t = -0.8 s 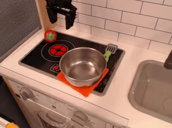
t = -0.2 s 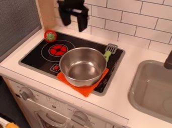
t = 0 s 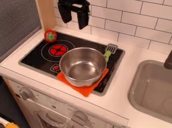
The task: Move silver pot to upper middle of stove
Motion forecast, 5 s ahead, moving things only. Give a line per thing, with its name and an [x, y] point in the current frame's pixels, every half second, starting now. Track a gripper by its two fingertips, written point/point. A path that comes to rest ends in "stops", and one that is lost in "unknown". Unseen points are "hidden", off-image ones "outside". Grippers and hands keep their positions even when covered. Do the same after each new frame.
silver pot: [83, 67] [83, 67] [83, 67] [84, 67] [87, 70] [89, 55] [86, 35] [82, 35] [83, 40] stops
black robot gripper: [67, 22]/[82, 29] [57, 43]/[74, 50] [54, 56]/[71, 68] [58, 62]/[70, 69] [64, 65]/[70, 68] [68, 48]/[71, 50] [64, 29]/[68, 30] [62, 31]/[65, 32] [63, 37]/[67, 38] [61, 32]/[72, 34] [59, 23]/[76, 27]

